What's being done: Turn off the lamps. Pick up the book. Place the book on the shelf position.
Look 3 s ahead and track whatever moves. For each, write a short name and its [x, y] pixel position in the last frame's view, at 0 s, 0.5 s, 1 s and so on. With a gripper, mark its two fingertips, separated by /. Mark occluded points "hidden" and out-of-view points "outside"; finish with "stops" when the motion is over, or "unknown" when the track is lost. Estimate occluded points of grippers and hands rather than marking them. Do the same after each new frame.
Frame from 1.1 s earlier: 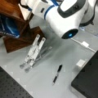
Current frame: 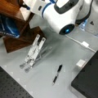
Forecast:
gripper: outside outside outside outside outside/[66, 8] [56, 14]/[70, 22] [54, 24]/[68, 30]

